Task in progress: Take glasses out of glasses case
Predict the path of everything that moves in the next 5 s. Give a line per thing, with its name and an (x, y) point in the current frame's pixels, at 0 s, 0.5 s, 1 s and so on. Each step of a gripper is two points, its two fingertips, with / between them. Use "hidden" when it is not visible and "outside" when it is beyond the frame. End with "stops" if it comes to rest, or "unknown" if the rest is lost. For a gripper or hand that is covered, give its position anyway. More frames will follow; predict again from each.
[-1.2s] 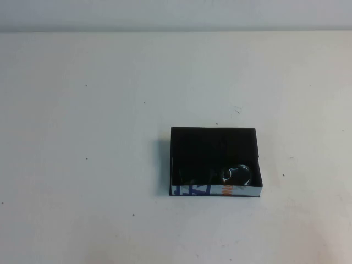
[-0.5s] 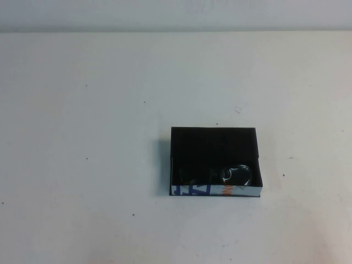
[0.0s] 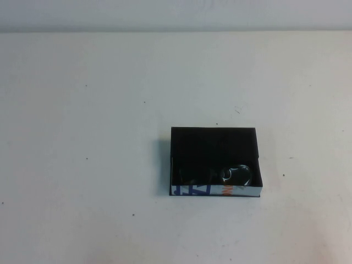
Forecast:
black-framed glasses: (215, 175) (215, 175) (215, 175) (215, 175) (215, 175) (215, 175) (216, 179) (217, 182) (217, 181) (217, 178) (249, 174)
robot's right gripper: outside outside outside outside outside (290, 146)/(290, 146) (230, 172)/(230, 170) (216, 184)/(216, 166) (213, 182)/(213, 166) (213, 187)/(213, 172) (207, 154)/(207, 153)

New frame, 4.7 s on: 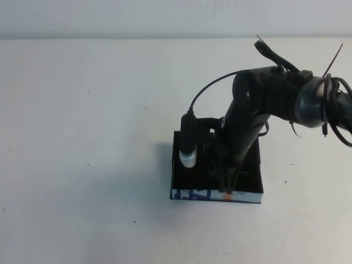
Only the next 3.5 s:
black-framed glasses: (217, 177) (271, 173) (326, 168) (331, 194) (323, 194) (321, 193) stops
open black glasses case: (216, 167) (215, 164) (213, 160) stops
robot's right gripper: (213, 181)/(213, 176) (213, 129)/(214, 127) (321, 160)/(323, 160) (333, 194)/(336, 194) (324, 188)/(331, 188) (325, 153)/(339, 154) outside outside

